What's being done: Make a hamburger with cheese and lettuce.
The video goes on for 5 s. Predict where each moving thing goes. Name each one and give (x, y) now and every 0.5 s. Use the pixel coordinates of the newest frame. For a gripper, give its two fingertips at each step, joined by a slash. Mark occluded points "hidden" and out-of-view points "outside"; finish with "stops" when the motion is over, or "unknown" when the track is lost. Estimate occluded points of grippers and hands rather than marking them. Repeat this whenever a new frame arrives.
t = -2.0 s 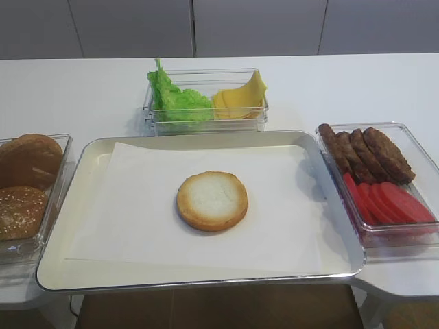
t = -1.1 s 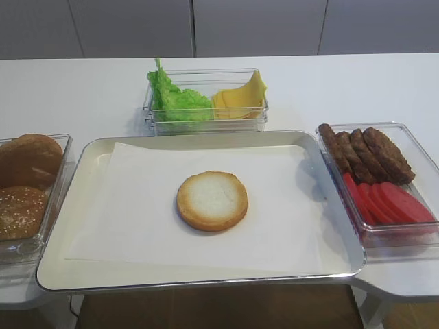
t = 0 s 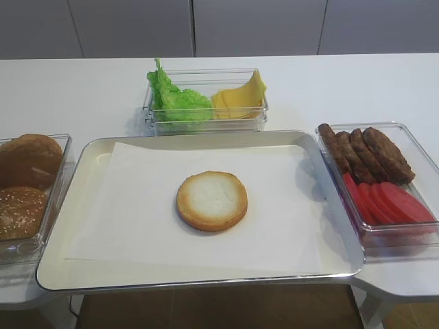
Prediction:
robot's right gripper: outside outside outside (412, 83)/outside (272, 44)/(311, 51) (192, 39)/(226, 45) (166, 50)/(197, 58) (148, 41)/(178, 49) (148, 60)/(177, 66) (150, 67)/(179, 73) (151, 66)/(179, 71)

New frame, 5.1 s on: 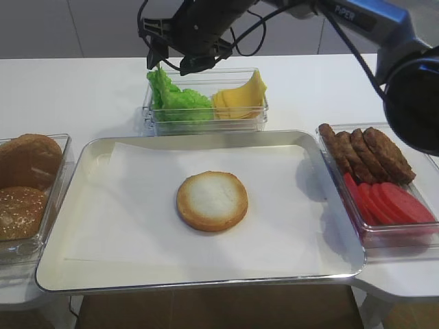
green lettuce leaf: (171, 93) (171, 93) (171, 93) (172, 93) (174, 92) (180, 83) (193, 64) (215, 56) (233, 56) (252, 78) (270, 140)
robot's right gripper: (151, 66)/(180, 72) (155, 70)/(176, 75) (158, 74)/(171, 77) (161, 75)/(168, 77) (167, 82)/(169, 82) (173, 65)/(175, 66) (184, 44)/(187, 45) (204, 31)/(207, 31) (210, 12)/(213, 12) (247, 52)/(250, 52) (261, 121)/(264, 121)

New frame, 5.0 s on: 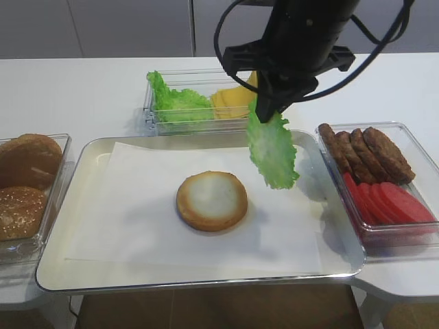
green lettuce leaf: (272, 145) (253, 137) (246, 148) (242, 152) (239, 155) (227, 165) (214, 182) (205, 193) stops
robot's right gripper: (259, 120)/(262, 120) (241, 117)/(244, 117) (234, 128)/(237, 128) (231, 131)/(233, 131) (224, 136)/(227, 136) (209, 150)/(212, 150) (207, 150)/(211, 150) (199, 148)/(216, 148) (216, 151)/(242, 147) (232, 133)/(257, 127) (275, 104)/(303, 96)

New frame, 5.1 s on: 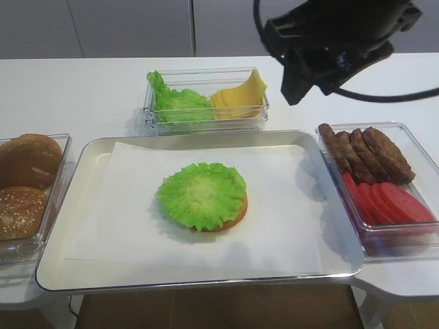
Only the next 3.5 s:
robot's right gripper: (284, 101)/(314, 92) (386, 99)/(421, 84) outside outside stops

